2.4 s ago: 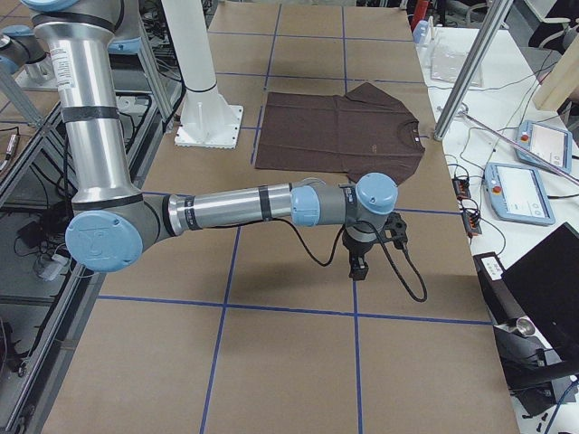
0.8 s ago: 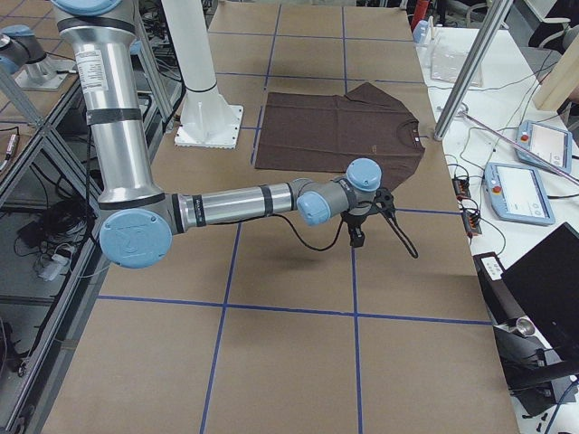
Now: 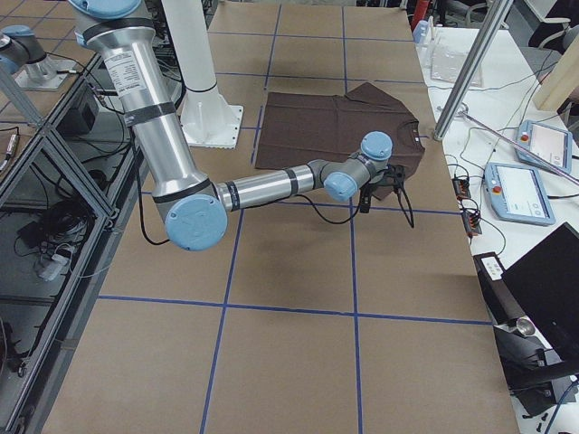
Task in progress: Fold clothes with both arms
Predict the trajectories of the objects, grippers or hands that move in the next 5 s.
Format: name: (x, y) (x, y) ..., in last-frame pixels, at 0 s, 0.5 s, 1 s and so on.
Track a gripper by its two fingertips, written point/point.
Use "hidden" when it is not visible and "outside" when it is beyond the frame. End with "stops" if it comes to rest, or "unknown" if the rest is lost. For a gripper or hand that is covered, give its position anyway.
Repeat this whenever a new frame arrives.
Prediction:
robot's right gripper: (364, 188)/(363, 210) (366, 176)/(364, 197) (380, 175)/(377, 194) (382, 181)/(380, 198) (380, 189)/(378, 201) (380, 193)/(379, 203) (381, 197)/(380, 201) (379, 188)/(379, 188) (382, 162)/(382, 162) (384, 150)/(384, 150) (380, 144)/(379, 147)

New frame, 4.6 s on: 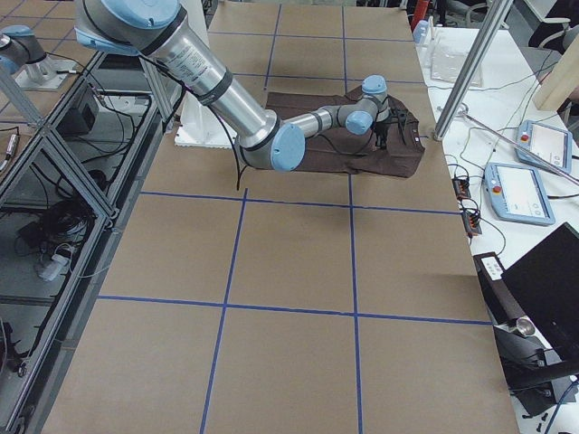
robot's left gripper: outside outside (347, 16)/(342, 19) (356, 47)/(355, 52) (367, 65)/(368, 72) (367, 77)/(369, 83) (366, 80)/(368, 86) (365, 82)/(367, 88) (365, 83)/(366, 88) (366, 86)/(366, 86) (372, 88)/(372, 89)
robot's right gripper: (383, 149)/(383, 149) (379, 140)/(378, 146) (367, 121)/(362, 139) (355, 120)/(350, 141) (366, 123)/(362, 146) (365, 124)/(361, 147) (365, 125)/(360, 149) stops

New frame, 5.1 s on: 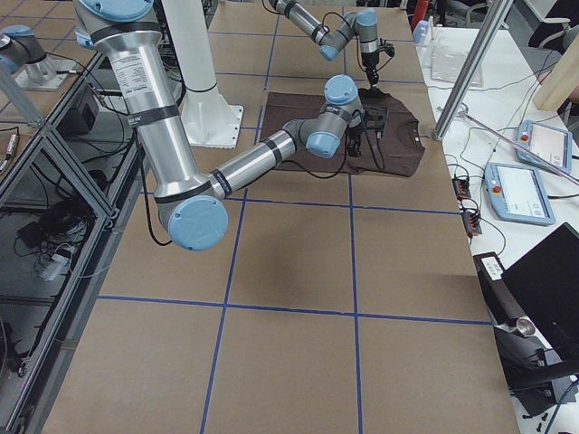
robot's left gripper: (372, 92)/(372, 92) (368, 106)/(368, 107) (363, 102)/(366, 106) (341, 94)/(344, 96) (334, 90)/(337, 91) stops
robot's right gripper: (363, 129)/(358, 153) (361, 133)/(356, 157) (359, 131)/(354, 154) (333, 109)/(324, 130) (290, 106)/(278, 124) (267, 125)/(253, 140) (262, 142)/(250, 154) (263, 152)/(251, 164) (265, 159)/(254, 169) (265, 165)/(258, 171) (264, 166)/(264, 166)

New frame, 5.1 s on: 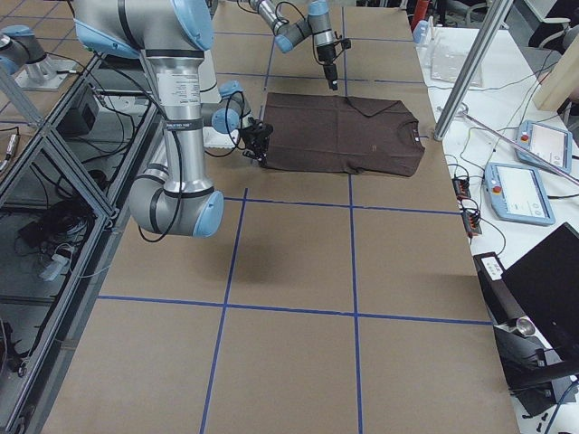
dark brown T-shirt: (339, 134) (340, 134) (340, 134) (340, 134) (340, 133) (340, 133) (339, 133) (339, 132) (344, 131) (355, 130) (357, 131)
robot's left gripper: (332, 89)/(335, 91) (314, 89)/(318, 91) (284, 91)/(288, 96) (268, 92)/(272, 98) (267, 92)/(271, 97) (269, 93)/(269, 93) (259, 84)/(260, 84) (263, 73)/(263, 73) (322, 71)/(322, 71) (359, 76)/(359, 76) (374, 82)/(374, 82)
robot's right gripper: (264, 164)/(264, 164) (265, 156)/(265, 156) (265, 153)/(265, 153) (265, 153)/(265, 153) (265, 153)/(265, 153) (266, 153)/(265, 153) (261, 151)/(260, 152) (267, 136)/(267, 136) (327, 137)/(327, 137) (371, 148)/(371, 149) (385, 166)/(385, 166)

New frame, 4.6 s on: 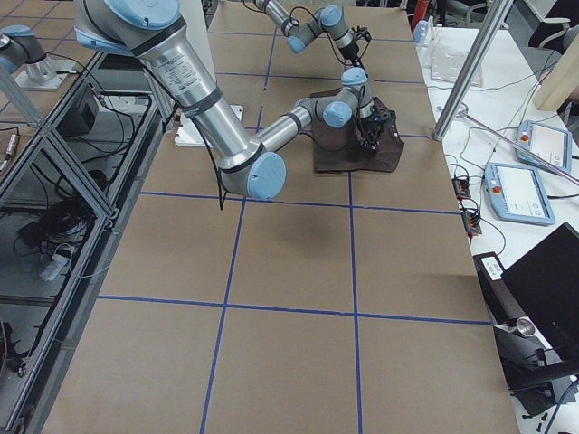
dark brown T-shirt: (356, 130) (357, 131) (358, 132) (358, 133) (358, 133) (358, 133) (342, 137) (307, 146) (286, 150) (281, 151) (276, 151)
robot's left gripper: (363, 77)/(363, 77) (375, 82)/(375, 82) (377, 77)/(380, 81) (375, 73)/(378, 76) (375, 73)/(378, 76) (374, 72)/(377, 76) (374, 72)/(377, 76) (372, 72)/(375, 74) (353, 72)/(356, 73) (315, 85)/(318, 87) (300, 99)/(302, 103)
robot's right gripper: (375, 151)/(375, 152) (386, 167)/(386, 167) (386, 150)/(379, 162) (347, 153)/(335, 170) (333, 159)/(321, 174) (330, 165)/(325, 171) (317, 164)/(316, 164) (265, 143)/(265, 143) (226, 127)/(224, 130) (256, 120)/(243, 133) (278, 120)/(262, 136)

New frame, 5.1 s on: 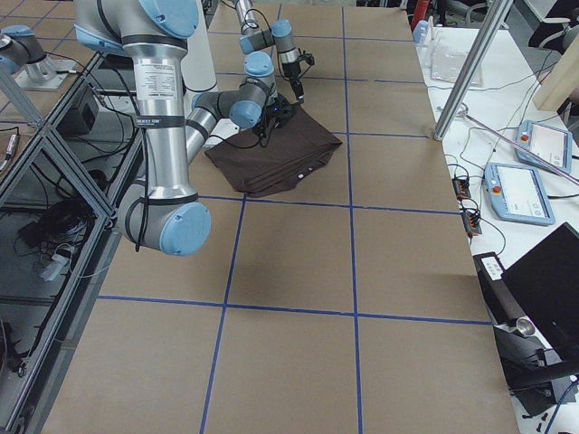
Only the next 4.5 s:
dark brown T-shirt: (275, 151) (290, 145) (304, 139) (319, 132) (330, 129) (335, 128) stops
robot's left gripper: (299, 100)/(302, 104) (296, 104)/(298, 106) (303, 100)/(303, 101) (353, 93)/(353, 93) (381, 89)/(382, 90) (359, 74)/(361, 75) stops
robot's right gripper: (280, 120)/(264, 136) (283, 122)/(267, 138) (283, 122)/(267, 137) (284, 118)/(268, 134) (295, 111)/(280, 128) (299, 120)/(291, 135) (295, 120)/(294, 134) (288, 127)/(290, 138) (284, 130)/(288, 140) (286, 139)/(290, 149)

